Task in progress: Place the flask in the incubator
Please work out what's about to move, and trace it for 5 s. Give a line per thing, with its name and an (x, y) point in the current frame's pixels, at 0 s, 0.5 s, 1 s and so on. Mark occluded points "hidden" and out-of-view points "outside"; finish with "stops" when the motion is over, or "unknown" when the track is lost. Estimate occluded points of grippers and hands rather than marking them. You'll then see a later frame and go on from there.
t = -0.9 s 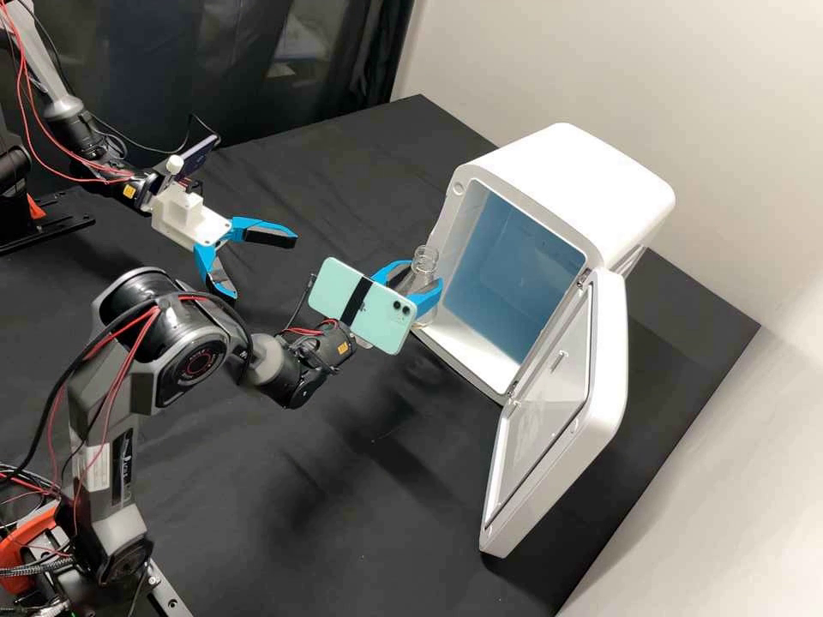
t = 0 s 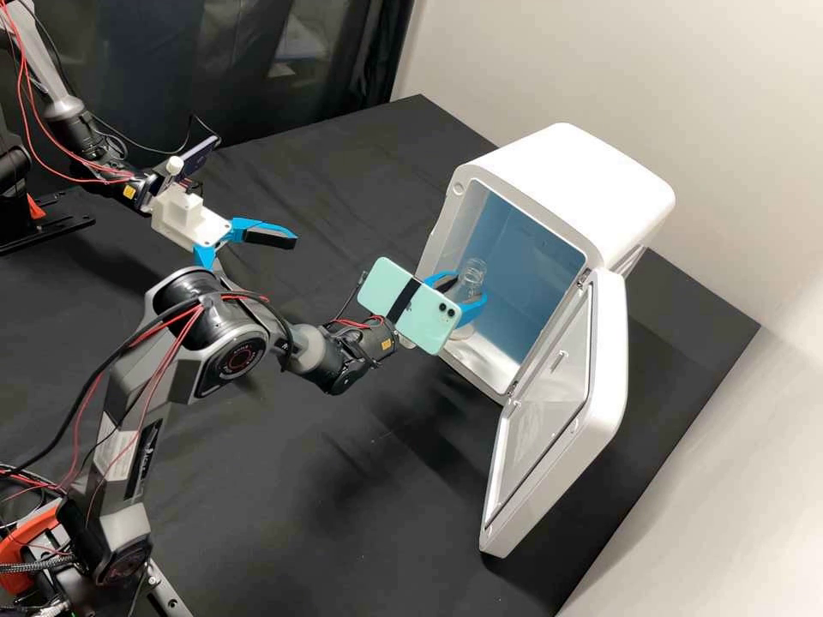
clear glass flask: (464, 302) (466, 300) (468, 294) (465, 303) (460, 314) (466, 320) (483, 323) (488, 325) (491, 326) (492, 327) (484, 329)
robot's right gripper: (468, 315) (470, 313) (474, 303) (471, 309) (462, 330) (467, 331) (490, 333) (498, 334) stops

